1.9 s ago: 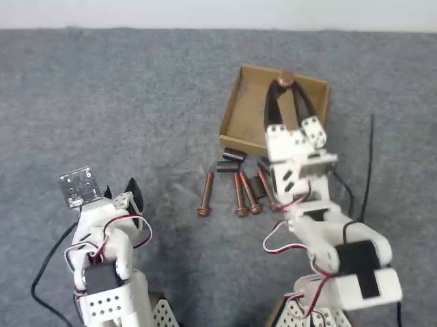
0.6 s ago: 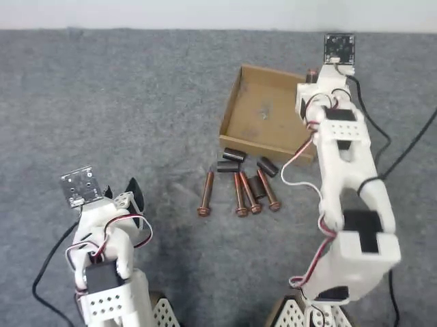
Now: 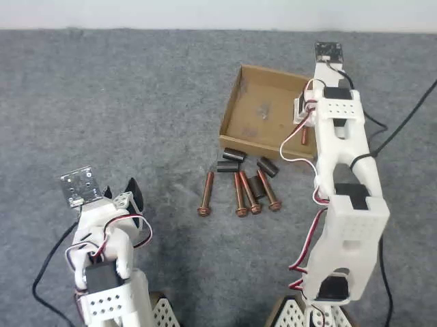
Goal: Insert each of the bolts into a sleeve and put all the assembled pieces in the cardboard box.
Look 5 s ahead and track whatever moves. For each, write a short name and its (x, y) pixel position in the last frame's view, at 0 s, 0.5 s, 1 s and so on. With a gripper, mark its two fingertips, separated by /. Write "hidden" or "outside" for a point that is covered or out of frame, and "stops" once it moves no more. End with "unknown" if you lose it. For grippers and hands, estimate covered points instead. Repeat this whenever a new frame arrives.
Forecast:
copper bolt with black sleeve: (306, 128) (310, 140) hidden hidden hidden hidden (311, 140) stops
right gripper: (302, 123)/(315, 125) (302, 127)/(320, 129) (278, 137)/(294, 133) (255, 146)/(269, 138) (243, 161)/(253, 149) (234, 177)/(239, 162) (228, 181)/(231, 164) (228, 173)/(230, 157) (228, 171)/(230, 157) (229, 168)/(231, 157) (230, 162)/(234, 151)

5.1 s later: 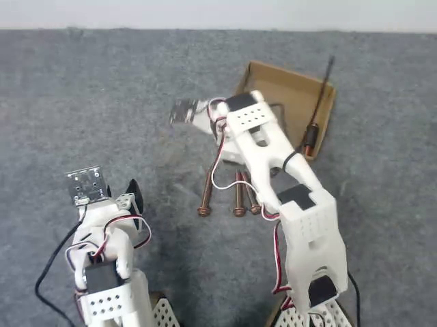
left gripper: (109, 185)/(133, 178) (109, 185)/(133, 178) (109, 185)/(133, 178) (109, 185)/(133, 178) (109, 185)/(133, 178) (112, 184)/(137, 178) (112, 178)/(137, 172) (133, 181)/(157, 177) (160, 186)/(183, 186) (183, 191)/(203, 193) (188, 195)/(207, 200)
right gripper: (231, 161)/(234, 150) (268, 151)/(276, 144) (316, 163)/(328, 162) (335, 198)/(347, 200) (339, 215)/(351, 217) (336, 219)/(348, 221) stops

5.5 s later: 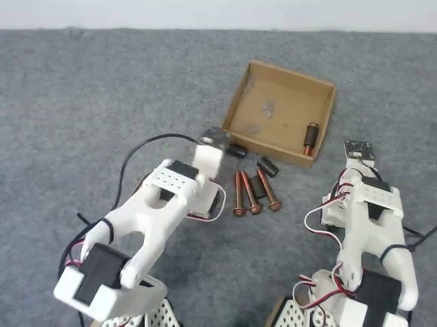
copper bolt: hidden (202, 202) (202, 205) (200, 201) (198, 197) (198, 192) (198, 188) stops
left gripper: (193, 200)/(210, 206) (190, 194)/(193, 211) (188, 189)/(199, 201) (184, 189)/(197, 198) (180, 189)/(194, 195) (177, 187)/(194, 190) (177, 182)/(195, 181) (179, 180)/(195, 175) (176, 183)/(193, 176) (174, 181)/(192, 170) (181, 186)/(198, 178)

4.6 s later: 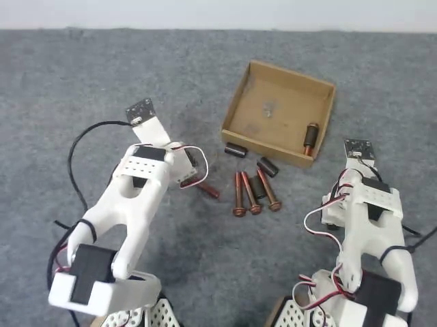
copper bolt: (199, 185) (199, 187) (192, 190) (185, 193) (181, 195) (182, 194) (183, 194) (176, 191) (167, 186) stops
left gripper: (174, 181)/(192, 169) (183, 187)/(199, 180) (180, 187)/(195, 181) (176, 186)/(190, 182) (175, 185)/(187, 183) (176, 184)/(187, 183) (177, 184)/(187, 183) (169, 181)/(178, 179) (159, 177)/(169, 174) stops
right gripper: (334, 223)/(345, 225) (334, 223)/(345, 225) (334, 223)/(345, 225) (334, 223)/(345, 225) (334, 223)/(345, 225) (334, 223)/(345, 225) (334, 223)/(345, 225) (331, 216)/(343, 217) (326, 196)/(338, 196) (320, 159)/(332, 159) (306, 128)/(319, 126)

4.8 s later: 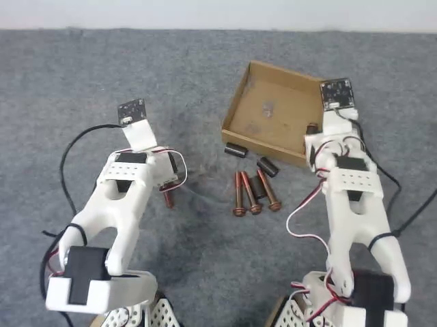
black sleeve: hidden hidden (262, 112) (247, 113) (222, 147) (221, 169) (220, 174) (219, 174) (218, 175) (216, 178) (215, 179)
copper bolt: (165, 186) (165, 186) (165, 186) (165, 186) (165, 186) (165, 186) (160, 171) (153, 152) (155, 128) (174, 116) (193, 110)
left gripper: (158, 176)/(168, 174) (158, 176)/(168, 174) (158, 176)/(168, 174) (158, 176)/(168, 174) (158, 176)/(168, 174) (158, 176)/(168, 174) (152, 160)/(162, 158) (144, 140)/(154, 137) (146, 114)/(156, 111) (165, 102)/(174, 99) (185, 100)/(196, 99)
right gripper: (316, 138)/(329, 136) (289, 117)/(302, 115) (256, 115)/(269, 112) (240, 115)/(255, 110) (216, 149)/(229, 143) (214, 172)/(228, 165) (213, 177)/(227, 170) (212, 178)/(226, 170) (212, 179)/(225, 171) (210, 181)/(223, 173) (208, 183)/(222, 174)

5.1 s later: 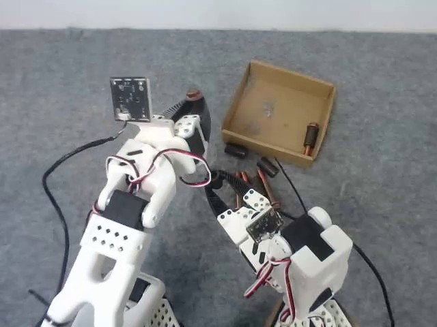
black sleeve: (214, 179) (217, 172) (221, 165) (221, 163) (224, 160) (224, 158) (225, 157) stops
copper bolt: (197, 109) (206, 120) (214, 131) (211, 133) (214, 135) (215, 134) (217, 133) (220, 135) (222, 140) (222, 143) (224, 150)
left gripper: (189, 99)/(200, 99) (198, 111)/(209, 111) (207, 122)/(217, 123) (203, 122)/(213, 124) (206, 125)/(216, 126) (207, 124)/(217, 125) (209, 123)/(219, 125) (212, 124)/(222, 126) (214, 129)/(224, 131) (213, 134)/(223, 136) (215, 143)/(225, 144)
right gripper: (208, 183)/(221, 174) (211, 176)/(224, 167) (214, 168)/(227, 160) (214, 166)/(227, 158) (218, 163)/(231, 155) (218, 161)/(231, 154) (218, 161)/(231, 153) (218, 161)/(231, 152) stops

